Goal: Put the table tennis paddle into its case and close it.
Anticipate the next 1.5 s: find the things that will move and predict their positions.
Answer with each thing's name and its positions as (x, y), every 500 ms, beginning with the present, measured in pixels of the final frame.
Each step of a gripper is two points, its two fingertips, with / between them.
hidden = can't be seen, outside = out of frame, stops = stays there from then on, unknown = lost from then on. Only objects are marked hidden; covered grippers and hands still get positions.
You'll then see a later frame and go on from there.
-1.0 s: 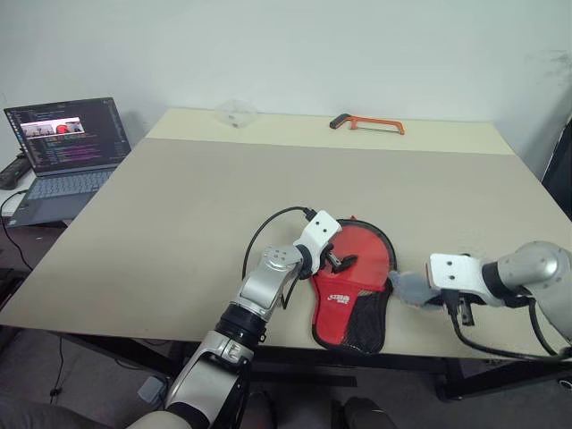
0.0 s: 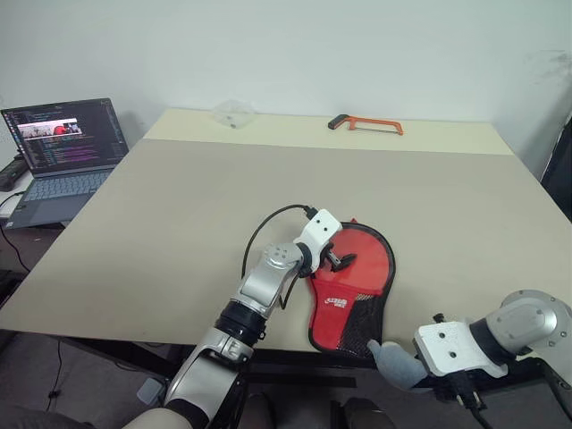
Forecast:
grey-blue plush keychain: (398, 365) (399, 353) (403, 334) (407, 315)
left gripper: (357, 255)/(355, 257) (309, 243)/(311, 255) (249, 228)/(256, 253) (189, 213)/(201, 250)
right gripper: (391, 354)/(389, 362) (418, 329)/(415, 346) (452, 294)/(451, 322) (487, 259)/(486, 298)

